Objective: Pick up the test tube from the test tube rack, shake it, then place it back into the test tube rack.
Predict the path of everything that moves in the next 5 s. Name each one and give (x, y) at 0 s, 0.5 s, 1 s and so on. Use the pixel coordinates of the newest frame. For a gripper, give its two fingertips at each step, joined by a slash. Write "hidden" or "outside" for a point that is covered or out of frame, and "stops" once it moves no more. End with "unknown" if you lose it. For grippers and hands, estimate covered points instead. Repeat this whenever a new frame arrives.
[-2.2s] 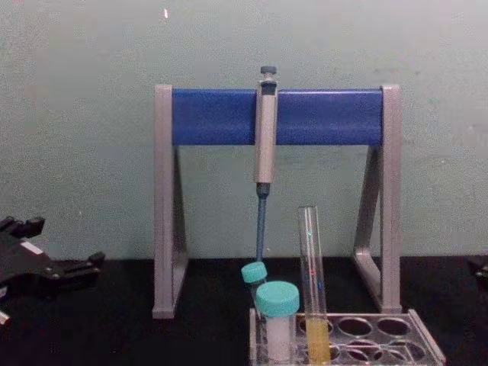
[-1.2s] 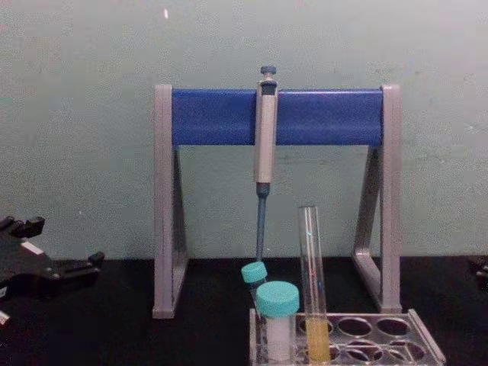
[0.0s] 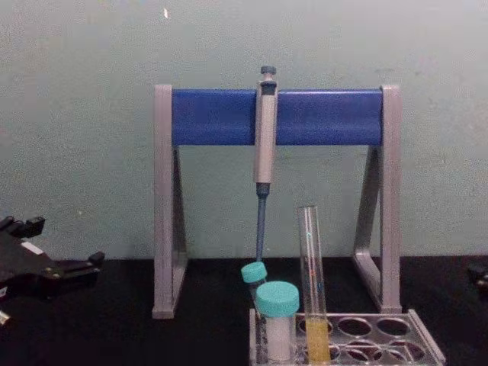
glass test tube with yellow liquid: (314, 293) (314, 293) (314, 293) (314, 293) (314, 293) (314, 293) (314, 293) (314, 293) (314, 294) (314, 294) (318, 282)
robot's right gripper: (474, 271)/outside (442, 276)/outside (362, 277)/(408, 247) (313, 270)/(358, 247) (286, 265)/(330, 244) (279, 269)/(322, 246) (280, 269)/(322, 246) (288, 263)/(313, 250) (298, 259)/(309, 253) (298, 259)/(309, 254) (304, 244)/(315, 239)

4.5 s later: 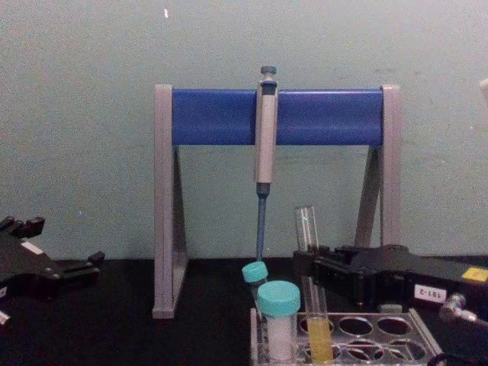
glass test tube with yellow liquid: (314, 294) (318, 282) (335, 255) (339, 199) (355, 186) (382, 189) (338, 199) (362, 181) (393, 178) (375, 205) (353, 203)
robot's right gripper: (298, 259)/(309, 254) (304, 244)/(315, 239) (327, 203)/(338, 197) (332, 148)/(344, 143) (344, 140)/(355, 135) (388, 144)/(399, 139) (332, 146)/(343, 142) (347, 123)/(359, 120) (383, 134)/(396, 128) (367, 162)/(378, 156) (330, 136)/(342, 133)

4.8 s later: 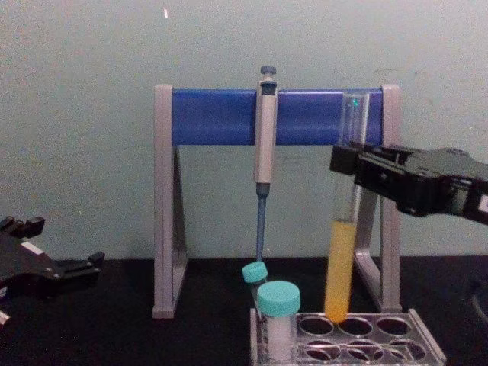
glass test tube with yellow liquid: (345, 207) (365, 197) (386, 186) (387, 190) (360, 191) (355, 168) (363, 167) (364, 170) (359, 176) (353, 182) (347, 220)
robot's right gripper: (336, 153)/(348, 149) (334, 122)/(346, 118) (365, 124)/(377, 119) (389, 148)/(401, 142) (341, 141)/(353, 137) (351, 120)/(364, 117) (361, 121)/(373, 118) (360, 124)/(373, 121) (360, 127)/(372, 124) (350, 131)/(360, 127) (342, 166)/(352, 161)

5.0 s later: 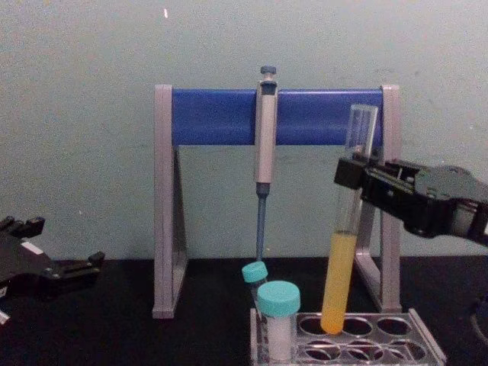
glass test tube with yellow liquid: (347, 220) (337, 246) (328, 270) (326, 280) (325, 290) (321, 293) stops
robot's right gripper: (342, 166)/(352, 161) (330, 194)/(341, 188) (320, 224)/(330, 217) (316, 245)/(326, 239) (314, 262)/(325, 255) (314, 263)/(325, 256) (303, 268)/(330, 251) (295, 275)/(340, 246) (297, 253)/(344, 224) (389, 150)/(451, 125) (442, 245)/outside

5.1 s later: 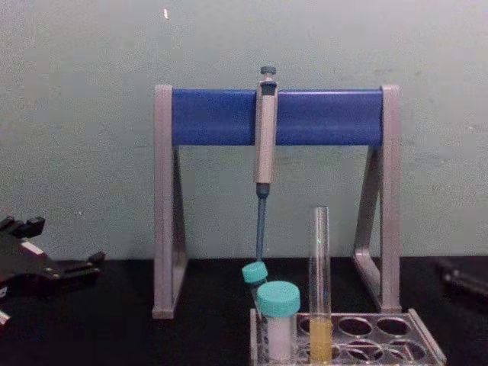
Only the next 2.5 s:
robot's right gripper: (442, 266)/outside (445, 321)/outside (444, 334)/outside stops

